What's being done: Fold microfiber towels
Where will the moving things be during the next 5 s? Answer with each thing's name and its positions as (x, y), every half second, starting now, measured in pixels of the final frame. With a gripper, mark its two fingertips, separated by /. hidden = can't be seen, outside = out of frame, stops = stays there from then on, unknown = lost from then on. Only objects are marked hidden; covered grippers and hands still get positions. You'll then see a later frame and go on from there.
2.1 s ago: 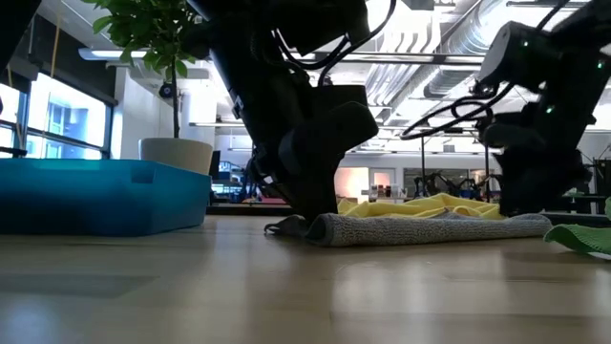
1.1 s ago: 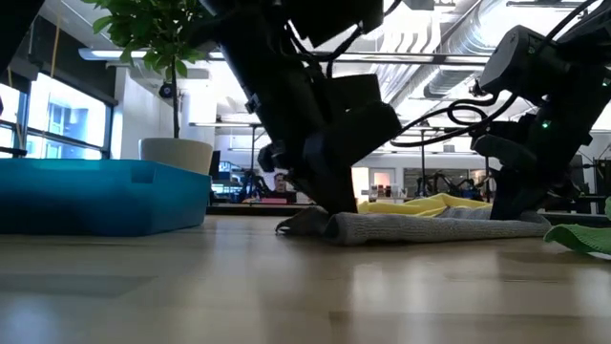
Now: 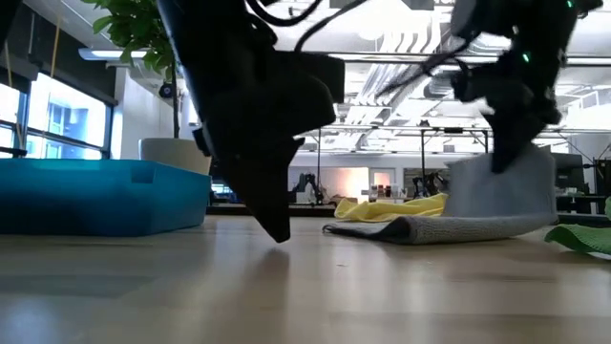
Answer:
grey microfiber towel: (463, 208) (444, 201) (432, 207) (428, 217) (428, 221) stops
robot's left gripper: (276, 223)/(281, 227) (255, 202)/(257, 206) (220, 197)/(220, 203) (219, 197)/(220, 202) (239, 197)/(243, 201) (262, 198)/(268, 201) (293, 151)/(300, 149) (325, 112)/(334, 106) (345, 122)/(359, 115) (376, 124)/(390, 115) (372, 166)/(392, 154)
robot's right gripper: (497, 173)/(497, 173) (439, 169)/(439, 169) (405, 196)/(405, 196) (397, 190)/(403, 192) (443, 148)/(441, 147) (483, 226)/(481, 222) (468, 148)/(464, 151) (477, 137)/(471, 147) (472, 136)/(469, 144) (474, 140)/(470, 148) (476, 144)/(472, 151)

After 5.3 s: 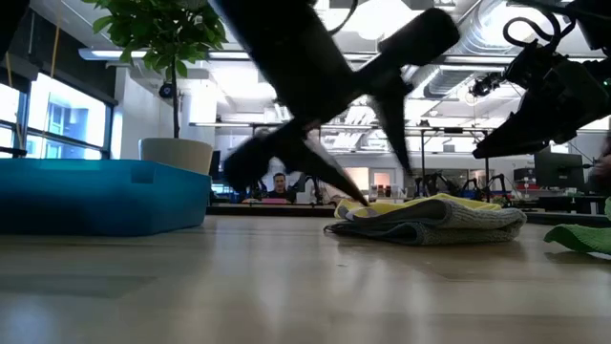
grey microfiber towel: (430, 223) (434, 222) (439, 221) (442, 220) (359, 207) (238, 182) (172, 159) (241, 162) (272, 182) (279, 196) (276, 209)
robot's left gripper: (369, 192)/(407, 168) (366, 230)/(408, 204) (367, 241)/(394, 227) (378, 234)/(379, 233) (324, 187)/(324, 187) (208, 133)/(208, 133) (138, 101)/(138, 101) (251, 97)/(251, 97) (318, 130)/(318, 130) (255, 141)/(258, 141) (256, 127)/(275, 123)
robot's right gripper: (477, 147)/(474, 154) (478, 149)/(475, 155) (479, 151)/(475, 157) (479, 151)/(476, 157) (480, 152)/(476, 158) (481, 154)/(477, 160) stops

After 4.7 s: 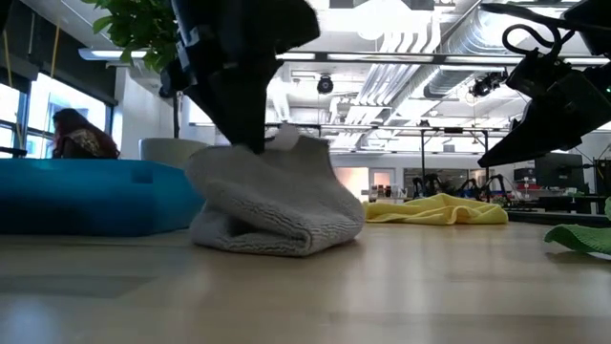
grey microfiber towel: (275, 201) (277, 215) (278, 218) (279, 221) (257, 205) (230, 185) (203, 164) (197, 159) (191, 153) (176, 149) (126, 156)
robot's left gripper: (247, 143)/(258, 142) (267, 117)/(270, 109) (263, 173)/(231, 186) (263, 227)/(231, 248) (244, 241)/(242, 242) (228, 136)/(228, 136) (180, 94)/(179, 94) (211, 60)/(211, 60) (252, 59)/(252, 59) (165, 93)/(165, 93) (104, 127)/(105, 127)

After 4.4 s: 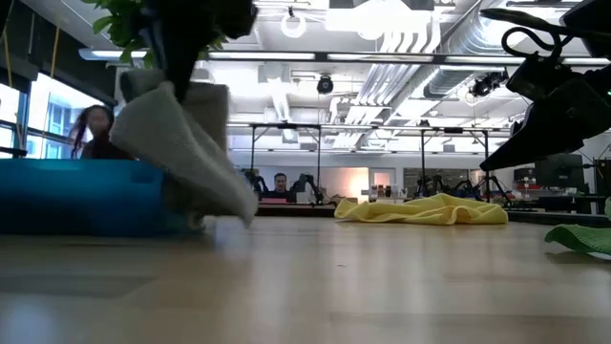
grey microfiber towel: (186, 148) (136, 155) (85, 162) (59, 164) (57, 162) (55, 163) (52, 167) stops
robot's left gripper: (178, 92)/(178, 92) (117, 115)/(117, 115) (75, 153)/(76, 153) (50, 149)/(52, 150) (71, 132)/(86, 133) (69, 131)/(85, 134) (95, 142)/(110, 141) (83, 165)/(95, 168) (186, 87)/(200, 80) outside outside
robot's right gripper: (486, 163)/(481, 167) (487, 165)/(482, 168) (488, 168)/(484, 171) (490, 170)/(486, 173) (491, 171)/(486, 174) (493, 174)/(488, 176) (494, 176)/(489, 178) (494, 176)/(489, 178) (495, 177)/(490, 178) (492, 173)/(488, 176) (453, 92)/(454, 111)

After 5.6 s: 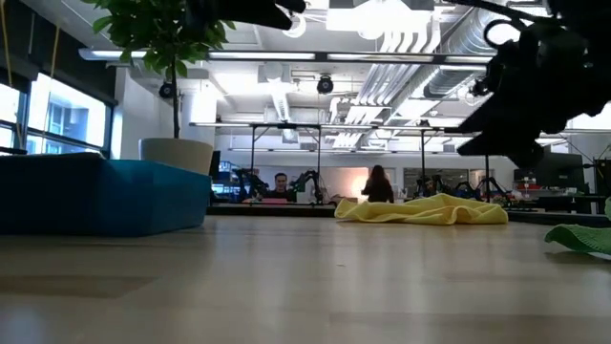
green microfiber towel: (590, 237) (590, 237) (591, 237) (593, 237) (546, 195) (384, 161) (377, 154) (371, 150) (364, 147) stops
robot's left gripper: (292, 15)/outside (295, 13)/outside (294, 14)/outside (294, 14)/outside (301, 19)/outside (339, 47)/(355, 32) (358, 32)/(374, 26) (358, 21)/(374, 15) (333, 40)/(350, 40) (300, 57)/(316, 62) (320, 99)/(332, 101)
robot's right gripper: (459, 129)/(458, 149) outside/(567, 181) outside/(596, 233) outside (482, 109)/(481, 109) (402, 42)/(402, 42) (384, 40)/(384, 40) (360, 21)/(360, 21) stops

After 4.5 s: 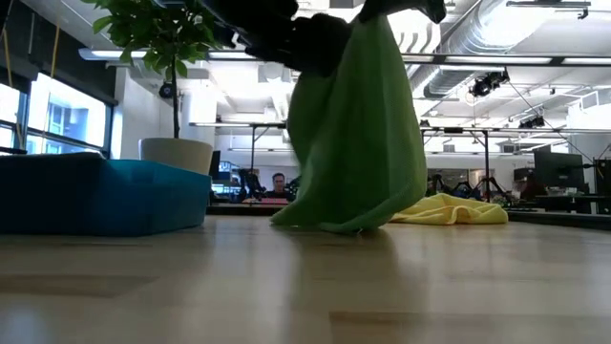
green microfiber towel: (357, 143) (361, 145) (364, 147) (369, 156) (357, 174) (342, 183) (327, 189) (317, 194) (301, 194) (286, 195) (286, 194)
robot's left gripper: (300, 57)/(316, 62) (320, 99)/(332, 101) (317, 111)/(320, 112) (322, 85)/(322, 85) (282, 115)/(282, 115) (264, 121)/(264, 121) (237, 144)/(237, 144) (182, 168)/(182, 168) (175, 169)/(175, 169) (162, 170)/(162, 170) (176, 165)/(176, 165)
robot's right gripper: (361, 21)/(361, 21) (361, 20)/(361, 20) (366, 24)/(366, 24) (382, 73)/(382, 73) (379, 126)/(379, 126) (401, 182)/(399, 181) (413, 195)/(391, 194) (538, 252)/(503, 247) (510, 235)/(484, 226) (496, 249)/(476, 238) (491, 223)/(491, 223)

